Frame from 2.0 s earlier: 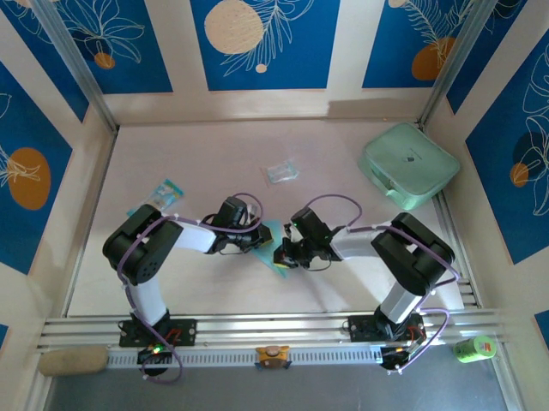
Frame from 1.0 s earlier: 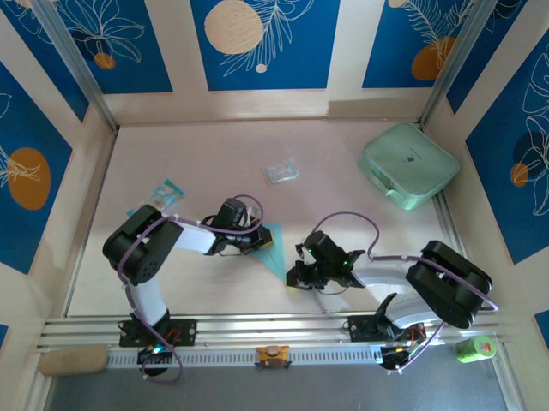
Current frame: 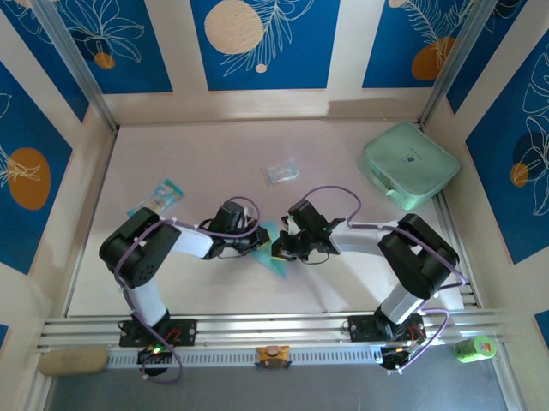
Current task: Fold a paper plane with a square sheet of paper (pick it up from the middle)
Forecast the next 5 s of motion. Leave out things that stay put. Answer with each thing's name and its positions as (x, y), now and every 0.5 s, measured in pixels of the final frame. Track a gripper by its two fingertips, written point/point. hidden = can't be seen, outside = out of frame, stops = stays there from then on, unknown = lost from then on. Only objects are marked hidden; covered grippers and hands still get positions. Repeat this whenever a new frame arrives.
robot's left gripper: (270, 240)/(270, 239) (270, 239)/(270, 239) (269, 239)/(270, 238) (272, 242)/(272, 242) (266, 235)/(266, 235) (255, 221)/(255, 221) (253, 214)/(254, 213) (268, 240)/(269, 240) stops
robot's right gripper: (273, 255)/(273, 255) (272, 259)/(272, 259) (275, 262)/(275, 262) (275, 262)/(275, 262) (275, 262)/(275, 262) (275, 262)/(275, 262) (275, 263)/(275, 263) (277, 263)/(277, 263) (271, 252)/(271, 252) (276, 259)/(276, 259) (285, 271)/(285, 271)

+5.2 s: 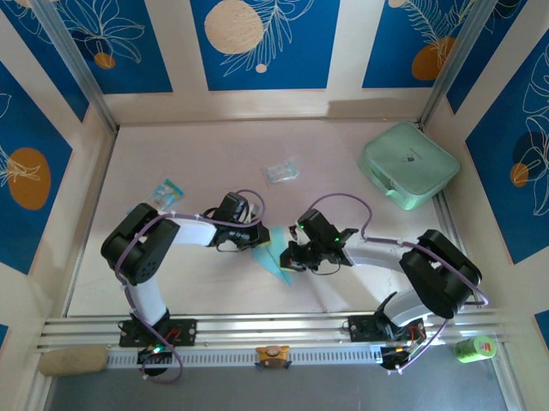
robot's right gripper: (281, 265)/(281, 265) (277, 266)/(277, 266) (294, 288)/(294, 288) (293, 278)/(301, 281) (291, 281)/(298, 285) (275, 253)/(275, 253) (267, 252)/(267, 252) (279, 270)/(280, 270) (288, 282)/(289, 283) (291, 284)/(293, 284) (291, 279)/(297, 282)

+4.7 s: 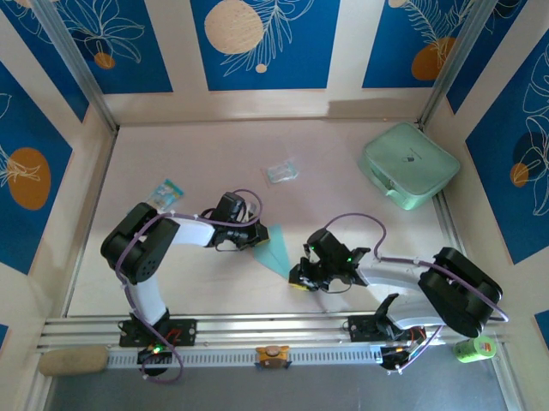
light blue folded paper: (270, 248) (270, 248) (270, 248) (270, 248) (271, 248) (271, 247) (273, 247) (280, 236) (289, 224) (289, 235) (289, 244)
robot's left gripper: (268, 238)/(268, 238) (268, 238)/(268, 238) (268, 238)/(268, 238) (268, 238)/(268, 238) (268, 238)/(268, 238) (268, 238)/(268, 237) (268, 237)/(269, 236) (260, 226)/(265, 223) (243, 214)/(250, 212) (210, 213)/(218, 211) (199, 216)/(207, 212)
robot's right gripper: (291, 281)/(295, 283) (291, 276)/(298, 280) (290, 277)/(297, 282) (289, 277)/(295, 281) (288, 270)/(294, 275) (288, 267)/(293, 270) (290, 268)/(291, 268) (295, 256)/(295, 256) (309, 245)/(309, 245) (320, 247)/(320, 247) (281, 268)/(289, 264)

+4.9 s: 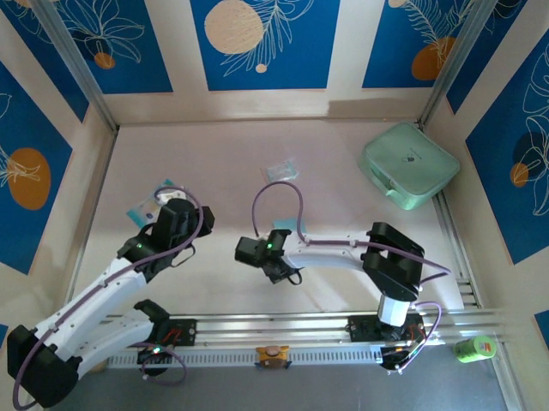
light blue folded paper: (289, 244) (288, 244) (288, 244) (281, 247) (276, 250) stops
robot's left gripper: (198, 215)/(207, 212) (207, 220)/(216, 217) (223, 223)/(230, 220) (229, 224)/(236, 222) (236, 225)/(242, 223) (265, 229)/(269, 227) (277, 236)/(280, 235) (271, 241)/(273, 241) stops
robot's right gripper: (287, 265)/(290, 263) (287, 255)/(296, 255) (288, 250)/(291, 250) (281, 255)/(283, 256) (269, 248)/(273, 250) (308, 248)/(314, 253) (306, 251)/(311, 256) (291, 252)/(297, 256) (288, 254)/(295, 259) (282, 250)/(289, 255) (282, 240)/(289, 246)

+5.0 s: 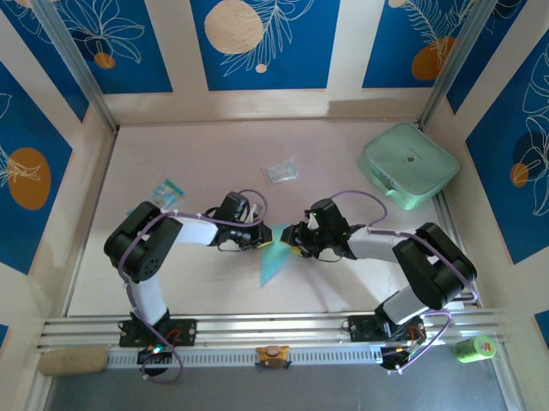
robot's left gripper: (272, 241)/(273, 240) (271, 242)/(272, 241) (270, 239)/(272, 238) (270, 244)/(271, 244) (272, 244)/(272, 244) (272, 244)/(273, 243) (265, 241)/(274, 243) (267, 262)/(276, 269) (272, 262)/(279, 270) (268, 261)/(274, 266) (268, 260)/(273, 265)

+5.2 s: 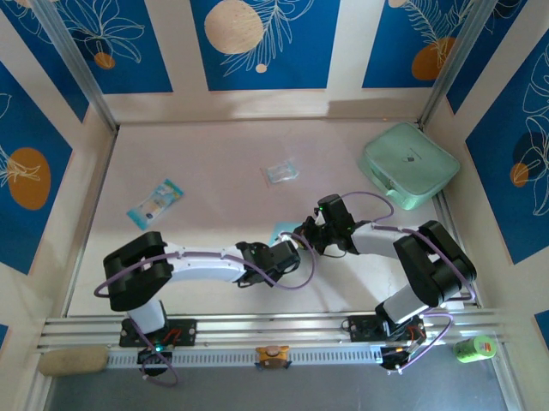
robot's right gripper: (292, 239)/(292, 239) (292, 238)/(292, 238) (292, 238)/(292, 239) (302, 228)/(308, 234) (307, 235)/(313, 241) (301, 241)/(306, 245) (293, 242)/(296, 244) (281, 236)/(283, 237) (280, 233)/(281, 235) stops

